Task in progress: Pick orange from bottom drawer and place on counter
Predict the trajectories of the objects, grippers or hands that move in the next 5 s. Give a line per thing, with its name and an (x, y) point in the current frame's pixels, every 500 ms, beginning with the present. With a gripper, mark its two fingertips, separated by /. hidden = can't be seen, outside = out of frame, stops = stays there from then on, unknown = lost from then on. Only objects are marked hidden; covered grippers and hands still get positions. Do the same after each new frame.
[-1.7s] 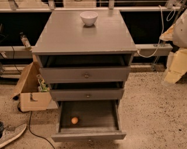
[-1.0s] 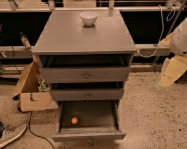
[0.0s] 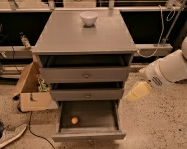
robot gripper with yellow fingers: (125, 101)/(139, 71) (123, 106)/(137, 77) (117, 115)/(132, 87) (109, 119)/(124, 93) (100, 124)/(115, 99) (100, 124)/(114, 99) (99, 122)/(110, 98) (97, 123)/(104, 98) (92, 126)/(98, 103) (90, 128)/(95, 106) (89, 128)/(94, 108)

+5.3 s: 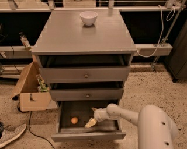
orange: (75, 120) (75, 120) (75, 120) (75, 120) (75, 120) (75, 120) (75, 120) (79, 120) (83, 121) (84, 119) (87, 115)
robot gripper with yellow fingers: (86, 127)/(92, 108) (81, 126)/(89, 108) (77, 127)/(84, 109) (74, 128)/(81, 110) (72, 128)/(79, 111) (71, 125)/(75, 114) (71, 124)/(73, 116) (76, 124)/(76, 116) (81, 126)/(81, 117) (81, 124)/(80, 114) (84, 120)/(83, 109)

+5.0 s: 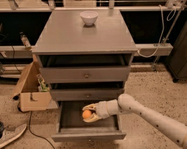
orange: (87, 115) (91, 108) (95, 102) (99, 93) (103, 79) (104, 65) (98, 49) (95, 40) (96, 34) (99, 31) (102, 30)
robot gripper with yellow fingers: (84, 120)/(83, 109) (87, 114)/(87, 103) (91, 108)/(90, 96) (95, 99)/(94, 87) (98, 85)/(98, 73) (98, 70)/(99, 58) (93, 53)/(94, 43) (89, 43)/(93, 34) (90, 36)/(96, 29) (93, 32)/(99, 27) (96, 30)/(101, 26)

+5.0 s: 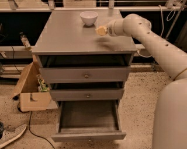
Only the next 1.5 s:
orange: (102, 30) (104, 32) (105, 33) (105, 33)
robot gripper with yellow fingers: (96, 30)/(101, 26) (97, 31)/(104, 27) (98, 32)/(105, 28) (94, 34)/(109, 24)

